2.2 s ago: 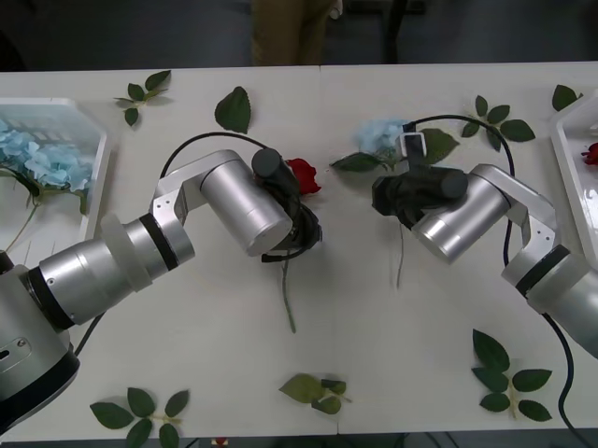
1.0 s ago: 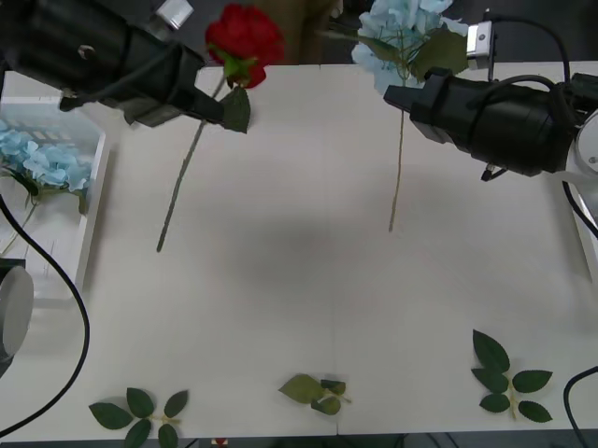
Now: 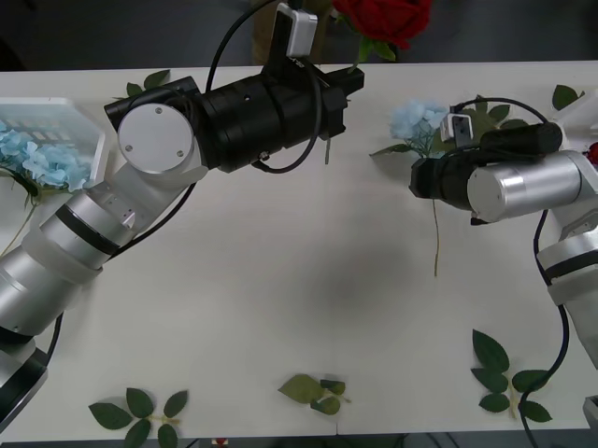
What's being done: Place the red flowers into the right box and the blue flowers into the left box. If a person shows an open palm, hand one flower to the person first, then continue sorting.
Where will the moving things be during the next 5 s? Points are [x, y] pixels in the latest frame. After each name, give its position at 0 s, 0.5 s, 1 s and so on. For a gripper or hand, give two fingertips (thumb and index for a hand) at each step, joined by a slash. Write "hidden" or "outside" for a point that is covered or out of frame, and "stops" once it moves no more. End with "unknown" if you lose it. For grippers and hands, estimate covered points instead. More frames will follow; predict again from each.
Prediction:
red rose: [364, 63] [364, 63] [364, 63] [364, 63] [364, 63] [363, 62] [362, 62] [396, 69] [400, 69] [490, 84] [507, 91]
robot's left gripper: [360, 73]/[360, 72] [361, 71]/[361, 71] [362, 71]/[361, 70] [362, 71]/[361, 70] [362, 71]/[361, 70] [362, 71]/[361, 70] [362, 71]/[361, 70] [366, 73]/[357, 67] [385, 84]/[342, 57] [379, 104]/[340, 73] [186, 164]/[180, 116]
robot's right gripper: [423, 177]/[423, 177] [398, 178]/[427, 183] [412, 141]/[437, 139] [366, 162]/[400, 147] [312, 143]/[347, 139] [315, 132]/[331, 131] [319, 120]/[320, 120] [318, 121]/[318, 121] [322, 121]/[322, 121] [410, 148]/[411, 148] [498, 154]/[498, 154]

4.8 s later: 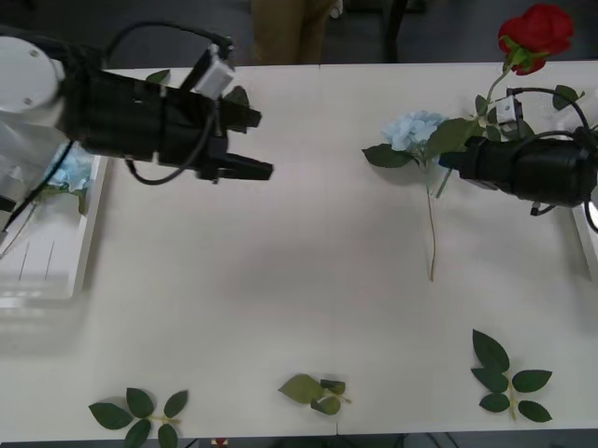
red rose: [507, 91] hidden hidden hidden [581, 159] [571, 179] [563, 195] [563, 195] [563, 195] hidden [563, 195]
blue hydrangea: [424, 182] [424, 182] [424, 182] [424, 182] [424, 182] [424, 182] [424, 182] [424, 182] [424, 182] [419, 178] [395, 146]
robot's left gripper: [260, 168]/[252, 121] [193, 218]/[182, 176] [205, 234]/[195, 194] [207, 238]/[197, 198] stops
robot's right gripper: [444, 159]/[444, 159] outside outside outside outside outside [476, 182]/[506, 186] [418, 192]/[447, 194] [403, 184]/[432, 187] [421, 191]/[421, 192] [379, 156]/[379, 156]

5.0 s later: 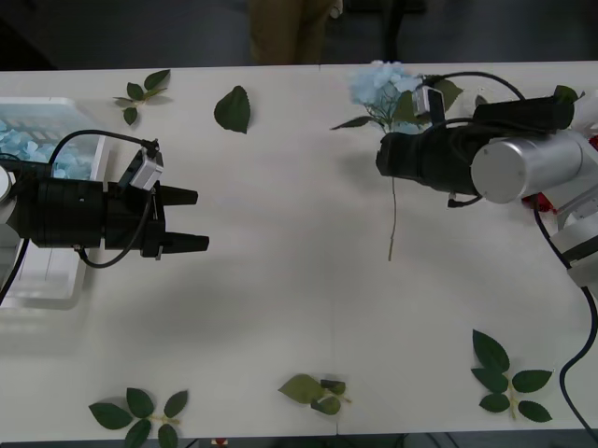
blue hydrangea: [395, 146] [367, 72] [326, 83] [315, 93] [300, 86] [299, 83] [301, 79] [305, 80] [307, 81] [197, 118] [62, 110]
robot's left gripper: [207, 240]/[198, 200] [208, 240]/[198, 200] [208, 240]/[198, 200] [222, 235]/[219, 198] [304, 211]/[306, 185] [327, 183]/[327, 161] [344, 173]/[345, 164] [346, 166]/[346, 166] [346, 166]/[346, 166] [203, 193]/[203, 192] outside
robot's right gripper: [379, 156]/[379, 156] [348, 88]/[348, 88] [316, 110]/[316, 109] [302, 127]/[303, 127] [281, 116]/[281, 116] [283, 113]/[283, 113] [284, 109]/[284, 108] [279, 110]/[292, 100] [303, 110]/[325, 96] [461, 141]/[473, 137] [429, 151]/[450, 142]

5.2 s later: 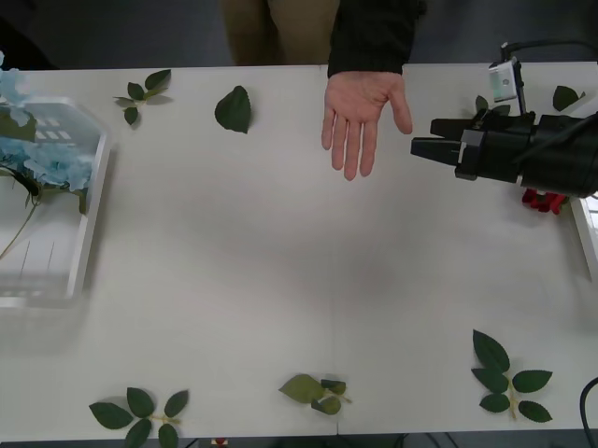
blue hydrangea: [7, 107] [21, 81] [121, 64] [221, 45] [280, 19] [316, 4] [316, 4] [315, 4] [314, 6] hidden hidden
human hand: [407, 132]/[364, 175] [383, 143]/[339, 181] [382, 145]/[338, 181] [389, 121]/[351, 160] [392, 84]/[364, 126] [393, 62]/[371, 105] outside outside outside outside outside
robot's left gripper: outside outside [138, 144]/[138, 144] [297, 91]/[297, 91] outside outside outside outside outside stops
robot's right gripper: [413, 142]/[430, 125] [426, 150]/[436, 124] [426, 155]/[432, 124] [414, 157]/[421, 126] [413, 155]/[422, 124] [407, 158]/[417, 128] [408, 156]/[418, 127] [408, 156]/[418, 126] [407, 155]/[418, 126] [407, 155]/[418, 126] [402, 157]/[414, 128]

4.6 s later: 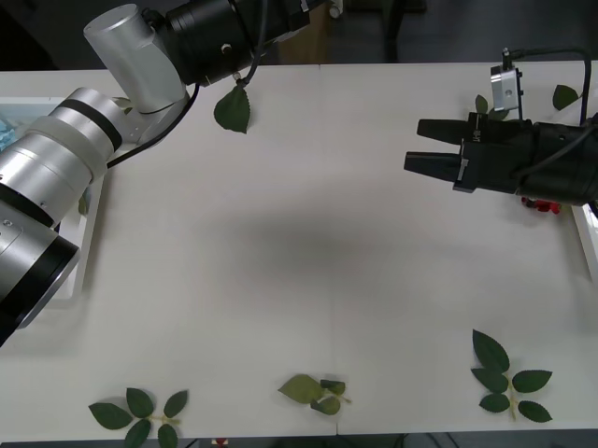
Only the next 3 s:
robot's left gripper: outside outside outside outside [314, 69]/[306, 67] [191, 215]/[197, 202] [210, 194]/[218, 181]

